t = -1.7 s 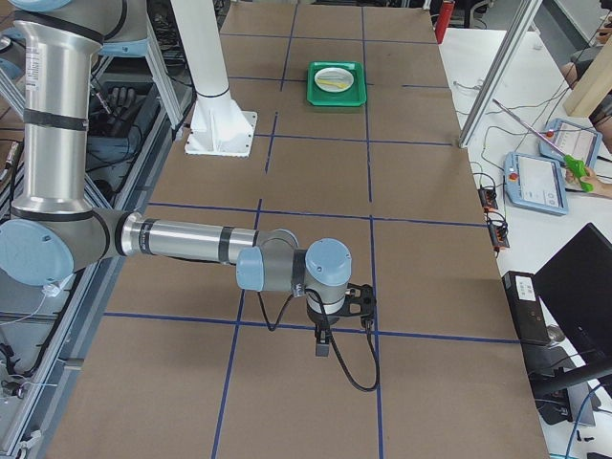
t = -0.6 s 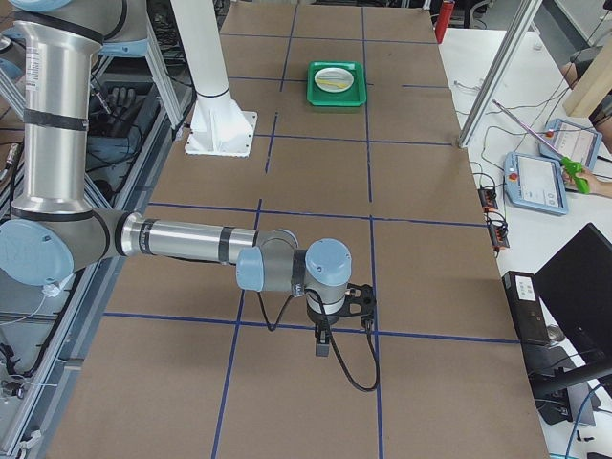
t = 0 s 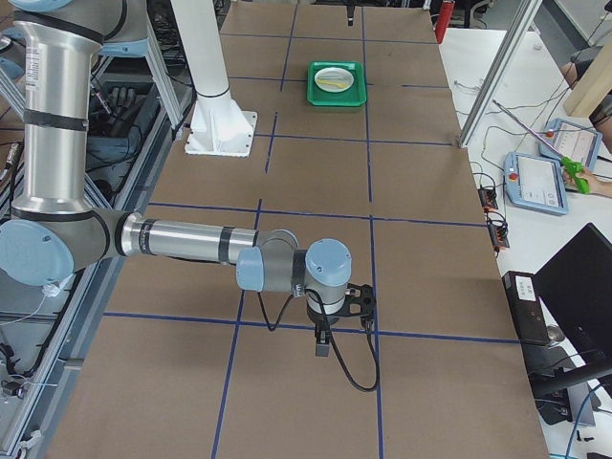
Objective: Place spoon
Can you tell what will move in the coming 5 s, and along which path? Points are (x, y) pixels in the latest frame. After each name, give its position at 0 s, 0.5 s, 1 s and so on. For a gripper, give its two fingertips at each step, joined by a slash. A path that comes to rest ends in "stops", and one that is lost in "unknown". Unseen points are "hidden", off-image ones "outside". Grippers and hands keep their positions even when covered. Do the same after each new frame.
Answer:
yellow plastic spoon: (334, 85) (334, 85) (334, 85) (334, 85) (334, 85) (334, 85) (334, 84) (335, 80) (337, 70) (337, 73) (336, 85)
robot's left gripper: (348, 26)/(347, 35) (340, 53)/(340, 63) (334, 73)/(333, 82) (334, 82)/(334, 89) (334, 84)/(334, 90) (335, 85)/(334, 91) (334, 87)/(334, 89) (335, 84)/(335, 86) (340, 70)/(339, 72) (344, 77)/(344, 78) (339, 90)/(339, 92)

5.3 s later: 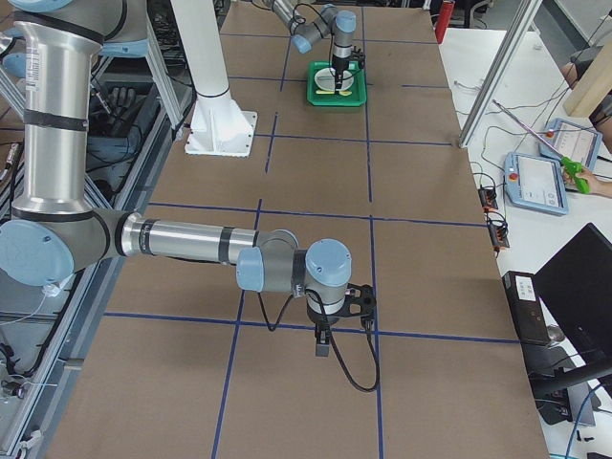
robot's left gripper: (333, 98)/(333, 99) (332, 98)/(332, 102) (339, 90)/(339, 97) (353, 73)/(355, 83) (366, 49)/(367, 60) (363, 21)/(362, 31) (352, 2)/(350, 10) outside/(343, 1) outside outside outside

